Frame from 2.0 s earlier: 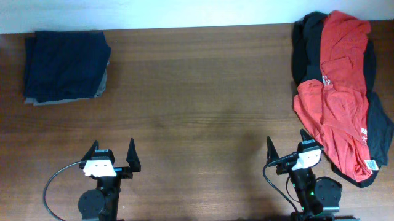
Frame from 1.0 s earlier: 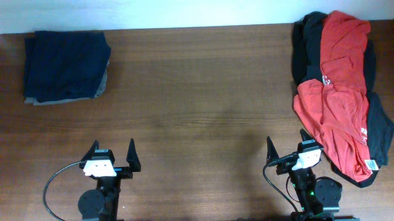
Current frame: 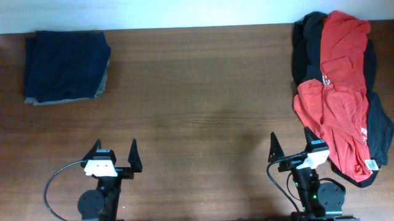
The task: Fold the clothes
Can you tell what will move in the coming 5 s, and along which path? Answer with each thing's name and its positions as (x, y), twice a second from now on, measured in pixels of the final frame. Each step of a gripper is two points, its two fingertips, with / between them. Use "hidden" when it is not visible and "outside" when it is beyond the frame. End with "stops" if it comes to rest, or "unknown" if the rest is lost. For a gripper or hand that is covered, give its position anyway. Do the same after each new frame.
red soccer T-shirt: (337, 96) (337, 96) (337, 96) (337, 96) (332, 88) (279, 78) (225, 86) (198, 97) (197, 98) (200, 95) (200, 95)
robot's left gripper: (101, 140)/(133, 140) (98, 109)/(131, 110) (128, 86)/(155, 88) (137, 86)/(162, 87) (137, 84)/(162, 86) (131, 68)/(158, 71) (105, 66)/(138, 68) (75, 77)/(108, 73) (73, 78)/(107, 74) (99, 79)/(127, 76) (156, 96)/(170, 99)
robot's right gripper: (274, 133)/(305, 127) (285, 94)/(319, 92) (314, 78)/(341, 91) (319, 102)/(331, 108) (329, 97)/(330, 97) (282, 58)/(282, 58) (210, 58)/(210, 58) (178, 59)/(191, 55) (255, 41)/(273, 41) (257, 68)/(270, 69) (254, 72)/(267, 72)

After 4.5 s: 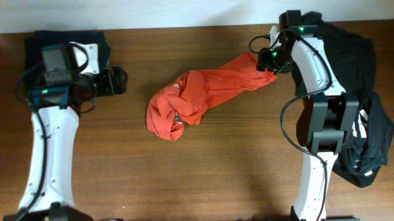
red soccer T-shirt: (200, 95) (200, 95) (200, 95) (199, 93) (175, 89) (146, 82) (155, 73) (156, 72) (158, 71) (161, 66) (177, 52)
robot's left gripper: (99, 79)/(127, 76) (156, 96)/(170, 99) (155, 104)/(167, 108) (162, 102)/(162, 102) (126, 41)/(126, 41) (125, 29)/(125, 29) (130, 24)/(130, 24) (131, 23)/(131, 23) (134, 24)/(134, 24) (125, 22)/(125, 22) (119, 22)/(119, 22)
robot's right gripper: (257, 68)/(270, 69) (254, 72)/(267, 72) (254, 72)/(267, 72) (254, 72)/(267, 72) (249, 71)/(262, 73) (233, 70)/(242, 70) (194, 79)/(199, 69) (172, 85)/(175, 73) (169, 69)/(173, 63) (190, 48)/(190, 48) (245, 13)/(245, 13)

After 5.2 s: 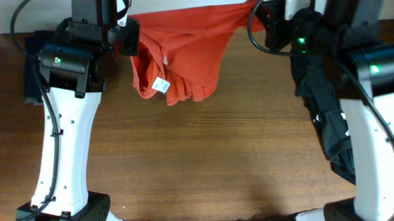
red soccer T-shirt: (187, 48) (235, 83) (283, 118) (285, 120) (281, 117) (263, 116) (244, 115) (239, 121) (240, 124) stops
robot's left gripper: (121, 29)/(122, 29) (116, 31)/(118, 32) (104, 45)/(106, 45) (97, 50)/(98, 50) (99, 46)/(101, 46) (103, 40)/(104, 40) (77, 41)/(78, 41) (98, 42)/(99, 42) (155, 62)/(156, 62) (171, 78)/(178, 79) (164, 78)/(174, 79)
robot's right gripper: (257, 8)/(257, 8) (290, 13)/(291, 13) (342, 43)/(342, 43) (267, 34)/(268, 34) (278, 12)/(279, 12) (274, 12)/(274, 12) (189, 42)/(190, 42) (174, 54)/(191, 51) (272, 28)/(290, 33) (273, 34)/(291, 37) (273, 34)/(292, 37)

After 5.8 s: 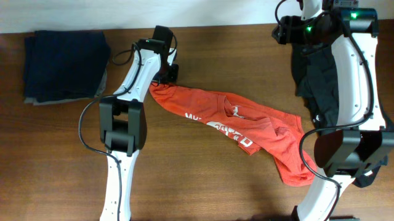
red soccer T-shirt: (240, 124) (222, 102) (209, 83) (200, 76) (193, 71) (192, 70) (188, 69) (188, 70) (187, 70) (197, 62) (206, 56)
robot's left gripper: (168, 80)/(168, 80) (159, 25)/(159, 25) outside outside outside outside outside outside outside outside outside
robot's right gripper: (272, 34)/(292, 37) (272, 34)/(291, 37) (277, 31)/(295, 34) (285, 33)/(302, 35) (244, 49)/(258, 43) (212, 57)/(224, 50) (188, 73)/(199, 61) (167, 72)/(180, 57) (166, 52)/(177, 45) (212, 36)/(212, 36) (262, 16)/(262, 16)

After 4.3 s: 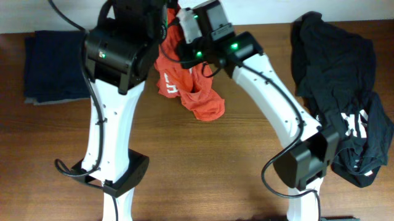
red soccer T-shirt: (186, 69) (214, 52) (193, 63) (177, 71) (156, 87) (165, 94) (185, 95) (196, 97) (204, 100) stops
robot's left gripper: outside outside outside outside outside (72, 12)/(72, 12) (122, 23)/(122, 23) (169, 37)/(169, 37) (155, 61)/(181, 68) (160, 100)/(174, 107) (171, 115)/(183, 123)
robot's right gripper: (180, 51)/(180, 51) (252, 13)/(252, 13) (261, 28)/(261, 28) (238, 56)/(238, 55) (201, 66)/(202, 66) (214, 55)/(214, 54) (235, 44)/(235, 44) (261, 46)/(261, 46) (281, 48)/(300, 53) (281, 50)/(301, 56) (280, 52)/(300, 58)

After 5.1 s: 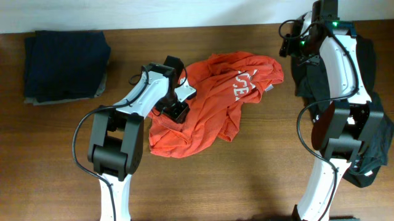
red soccer T-shirt: (206, 102) (206, 102) (201, 96) (201, 96) (201, 96) (200, 95) (199, 95) (199, 95) (199, 95) (199, 83) (200, 65)
robot's left gripper: (172, 114)/(183, 121) (173, 114)/(173, 114) (155, 88)/(155, 88) (155, 82)/(155, 82) (155, 82)/(155, 82) (149, 65)/(149, 65) (148, 68)/(148, 68) (148, 68)/(148, 68) (147, 68)/(147, 68) (141, 50)/(141, 50) (95, 12)/(95, 12)
robot's right gripper: (280, 52)/(300, 58) (280, 52)/(300, 57) (262, 47)/(281, 46) (249, 49)/(268, 46) (249, 50)/(268, 46) (227, 42)/(245, 34) (209, 58)/(226, 50) (196, 59)/(212, 48) (207, 54)/(210, 53) (246, 21)/(246, 21) outside

